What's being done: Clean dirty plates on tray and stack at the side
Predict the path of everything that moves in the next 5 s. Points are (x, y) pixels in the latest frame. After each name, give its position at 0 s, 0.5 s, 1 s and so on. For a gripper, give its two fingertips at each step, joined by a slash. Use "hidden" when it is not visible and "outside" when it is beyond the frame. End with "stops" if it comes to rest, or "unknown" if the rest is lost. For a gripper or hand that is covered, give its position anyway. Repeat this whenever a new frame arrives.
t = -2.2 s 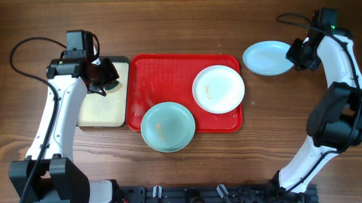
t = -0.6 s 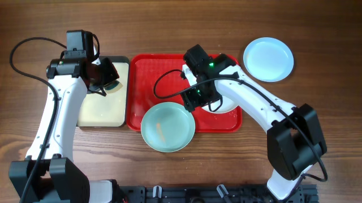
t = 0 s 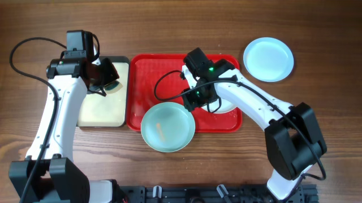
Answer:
mint green plate: (168, 127) (168, 127) (167, 117) (164, 101) (162, 87) stops
yellow and green sponge: (113, 86) (113, 86) (113, 86) (113, 86) (112, 86) (111, 87) (112, 87) (117, 86) (145, 91) (150, 96) (153, 100)
robot's left gripper: (111, 78)/(111, 78) (111, 78)/(111, 78) (111, 78)/(111, 78) (111, 78)/(111, 78) (111, 78)/(111, 78) (111, 79)/(111, 79) (111, 79)/(111, 79) (118, 77)/(118, 77) (144, 83)/(145, 83) (153, 89)/(153, 89) (151, 93)/(151, 93)
robot's right gripper: (186, 106)/(198, 101) (190, 114)/(197, 111) (185, 115)/(190, 113) (181, 86)/(182, 86) (185, 77)/(185, 77) (181, 77)/(186, 75) (181, 81)/(186, 80) stops

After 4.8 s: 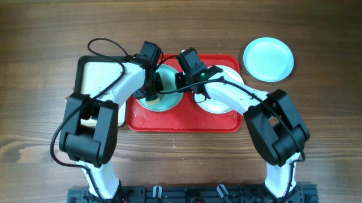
yellow and green sponge: (152, 100) (153, 99) (166, 95) (149, 94) (141, 94) stops
robot's left gripper: (151, 93)/(151, 93) (153, 93)/(153, 93) (167, 89)/(168, 89) (148, 81)/(149, 81) (137, 86)/(138, 86) stops
robot's right gripper: (183, 81)/(183, 81) (183, 81)/(183, 81) (185, 80)/(185, 80) (183, 81)/(183, 81) (183, 81)/(183, 81) (178, 80)/(187, 79) (172, 83)/(188, 77) (177, 77)/(192, 71) (177, 74)/(192, 69) (180, 76)/(187, 74) (178, 78)/(180, 77)

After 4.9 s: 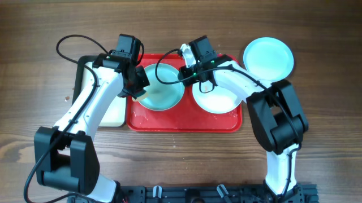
mint green plate: (160, 87) (158, 89) (158, 89) (160, 87) (158, 88) (159, 88) (161, 87) (162, 87) (160, 88) (159, 88) (150, 81)
yellow and green sponge: (140, 95) (140, 95) (147, 99) (155, 96) (152, 86) (149, 96) (157, 96) (165, 96) (143, 88) (98, 102) (94, 108)
robot's left gripper: (137, 87)/(137, 87) (137, 87)/(138, 87) (145, 92)/(145, 92) (154, 90)/(154, 90) (151, 77)/(151, 76) (146, 87)/(146, 87) (150, 95)/(150, 95) (165, 90)/(165, 90) (150, 77)/(150, 77) (83, 100)/(83, 100) (85, 107)/(85, 107)

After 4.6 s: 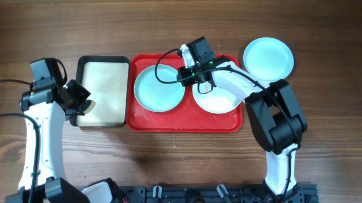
mint green plate: (159, 88) (148, 79) (136, 70) (114, 64) (102, 59) (94, 58) (95, 57) (94, 57) (97, 62) (105, 64) (146, 55)
yellow and green sponge: (88, 106) (95, 108) (103, 111) stops
robot's left gripper: (82, 100)/(82, 100) (86, 108)/(86, 108) (103, 102)/(103, 102) stops
robot's right gripper: (178, 78)/(182, 77) (183, 68)/(183, 68) (164, 55)/(164, 55) (130, 47)/(130, 47) (114, 38)/(114, 38) (102, 43)/(102, 43) (101, 42)/(101, 42) (101, 42)/(101, 42) (104, 45)/(104, 44) (119, 47)/(119, 47) (157, 37)/(157, 37)

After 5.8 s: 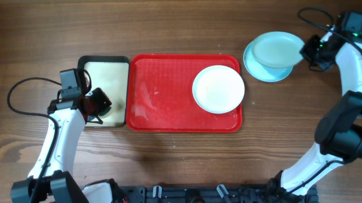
mint green plate: (278, 50) (279, 50) (268, 59) stops
white plate: (218, 89) (218, 89) (218, 89) (218, 89) (218, 88) (207, 87) (183, 91) (171, 95) (170, 96) stops
robot's right gripper: (305, 55)/(305, 56) (303, 58)/(303, 58) (285, 58)/(295, 65) (240, 76)/(249, 76) (244, 85)/(246, 85) (234, 85)/(234, 85) (205, 86)/(205, 86) (194, 89)/(194, 89) (194, 90)/(194, 90) (194, 91)/(194, 91) (192, 92)/(194, 92)

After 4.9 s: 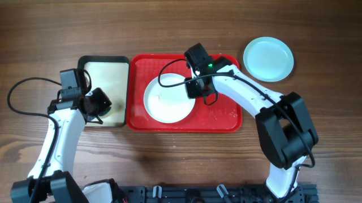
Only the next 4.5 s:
white plate: (170, 98) (169, 99) (169, 99) (168, 99) (168, 99) (167, 98) (170, 88) stops
yellow and green sponge: (105, 111) (105, 111) (105, 111) (105, 111) (105, 111) (105, 111) (105, 111) (105, 111) (100, 100) (129, 65)
robot's left gripper: (102, 104)/(102, 104) (102, 104)/(102, 104) (102, 104)/(102, 104) (102, 104)/(102, 104) (102, 104)/(102, 104) (102, 104)/(102, 104) (102, 104)/(102, 104) (102, 104)/(102, 104) (99, 97)/(99, 97) (126, 67)/(126, 67)
robot's right gripper: (194, 92)/(194, 92) (184, 90)/(197, 87) (182, 87)/(196, 84) (187, 90)/(194, 88) (188, 90)/(192, 89) (192, 92)/(192, 92) (192, 83)/(193, 83) (192, 82)/(198, 81) (200, 77)/(208, 76) (192, 80)/(197, 79)

